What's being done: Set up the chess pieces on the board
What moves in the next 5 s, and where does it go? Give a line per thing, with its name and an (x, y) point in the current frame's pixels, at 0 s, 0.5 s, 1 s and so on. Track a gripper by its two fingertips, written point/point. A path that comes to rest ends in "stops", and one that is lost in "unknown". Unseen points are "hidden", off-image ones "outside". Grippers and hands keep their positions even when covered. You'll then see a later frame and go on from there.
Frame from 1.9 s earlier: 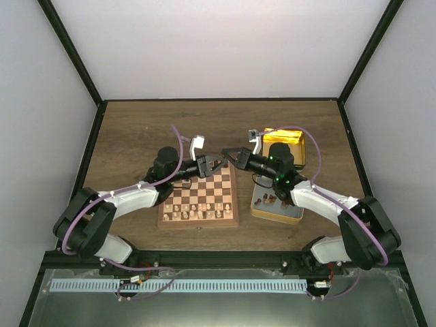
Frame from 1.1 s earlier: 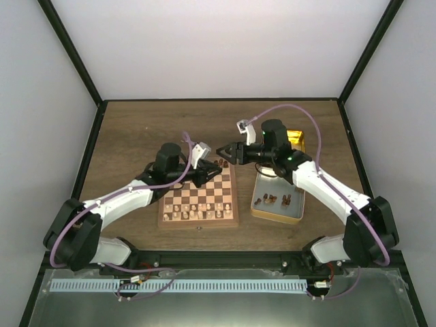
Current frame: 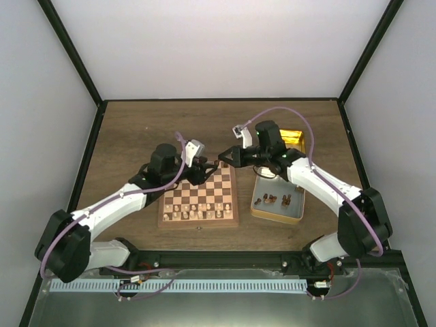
robot's left gripper: (207, 159)/(217, 167) (167, 145)/(184, 148) (133, 141)/(154, 140) (121, 144)/(144, 142) (121, 146)/(143, 143) stops
robot's right gripper: (219, 157)/(221, 157) (213, 152)/(215, 152) (191, 169)/(192, 168) (183, 169)/(185, 168) (184, 177)/(185, 176) (174, 171)/(182, 167) (183, 184)/(189, 181) (182, 179)/(185, 177) (184, 169)/(186, 168) (183, 162)/(186, 162) (179, 162)/(189, 159)

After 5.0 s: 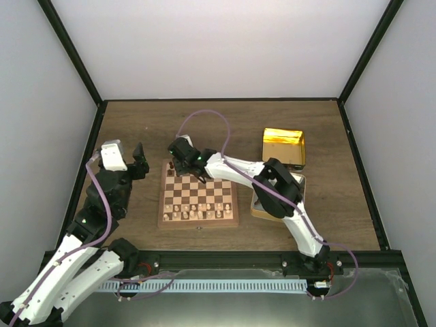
robot's left gripper: (119, 147)/(141, 144) (120, 147)/(143, 144) (132, 143)/(154, 142) (142, 143)/(164, 142) (145, 142)/(167, 141) (144, 142)/(166, 141) (139, 141)/(161, 140) (132, 142)/(154, 140) stops
robot's right gripper: (179, 162)/(188, 159) (200, 140)/(212, 140) (256, 163)/(269, 166) (265, 187)/(278, 191) (264, 193)/(270, 195) (267, 191)/(269, 192) (249, 168)/(251, 168) (211, 165)/(213, 165) (207, 165)/(209, 165) (211, 170)/(213, 169) (221, 171)/(223, 170)

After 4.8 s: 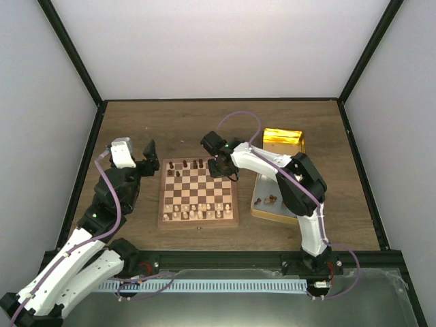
dark chess pawn: (272, 198) (272, 198) (272, 198) (272, 198) (272, 198) (272, 198) (272, 198) (272, 198) (279, 194) stops
robot's right gripper: (220, 172)/(222, 172) (222, 170)/(225, 170) (221, 170)/(228, 169) (252, 167)/(260, 168) (283, 193)/(289, 196) (287, 200)/(292, 203) (286, 197)/(291, 200) (287, 198)/(288, 199) (273, 180)/(275, 180) (234, 162)/(236, 162) (213, 170)/(214, 169)

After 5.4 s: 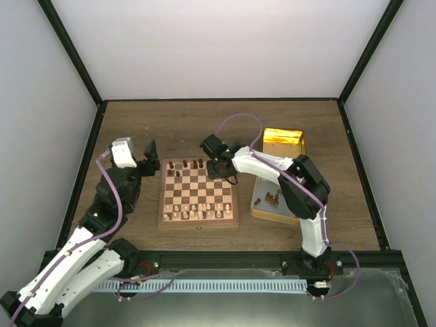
robot's right gripper: (217, 173)/(219, 173) (220, 172)/(222, 171) (215, 171)/(217, 171) (216, 170)/(218, 170) (214, 171)/(220, 170) (220, 158)/(228, 158) (275, 184)/(282, 187) (279, 188)/(287, 193) (279, 186)/(287, 191) (281, 187)/(287, 190) (283, 186)/(286, 187)

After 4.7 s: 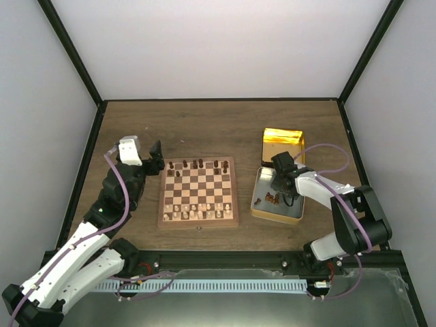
dark chess pawn: hidden hidden (244, 169) (216, 168) (214, 168) (211, 168) (210, 168) (210, 168) hidden hidden hidden
robot's left gripper: (137, 143)/(159, 141) (151, 142)/(173, 144) (186, 155)/(203, 161) (203, 171)/(214, 175) (209, 170)/(216, 172) (207, 165)/(214, 167) (208, 167)/(214, 169) (210, 168)/(212, 169) (202, 166)/(204, 166) (184, 189)/(186, 190) (183, 178)/(186, 179)
robot's right gripper: (283, 186)/(287, 189) (277, 176)/(279, 178) (240, 166)/(241, 169) (213, 165)/(214, 168) (210, 164)/(211, 167) (210, 164)/(210, 167) (210, 163)/(211, 167) (211, 163)/(212, 166) (224, 148)/(230, 158) (240, 151)/(249, 160) (245, 151)/(254, 160)

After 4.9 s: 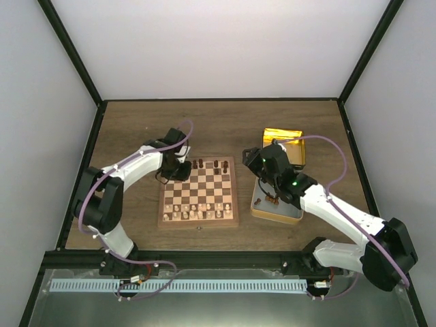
dark chess piece: (276, 200) (276, 200) (276, 200) (276, 200) (276, 200) (276, 200) (276, 200) (274, 199) hidden hidden (256, 182)
dark chess pawn: (268, 197) (268, 197) (268, 197) (268, 197) (268, 197) (268, 197) (267, 195) (265, 191) (265, 188) (266, 185) hidden
robot's left gripper: (184, 178)/(186, 178) (183, 174)/(186, 175) (184, 173)/(188, 173) (183, 173)/(189, 173) (180, 157)/(188, 158) (176, 144)/(187, 146) (175, 144)/(187, 146) (175, 144)/(187, 147) (181, 145)/(193, 147) (197, 155)/(207, 156) (198, 154)/(207, 155)
robot's right gripper: (244, 151)/(253, 160) (246, 150)/(256, 159) (245, 151)/(255, 159) (245, 151)/(255, 159) (256, 157)/(267, 163) (271, 185)/(279, 188) (275, 195)/(280, 198) (278, 198)/(280, 199) (276, 171)/(278, 172) (269, 169)/(271, 171) (256, 173)/(258, 174)

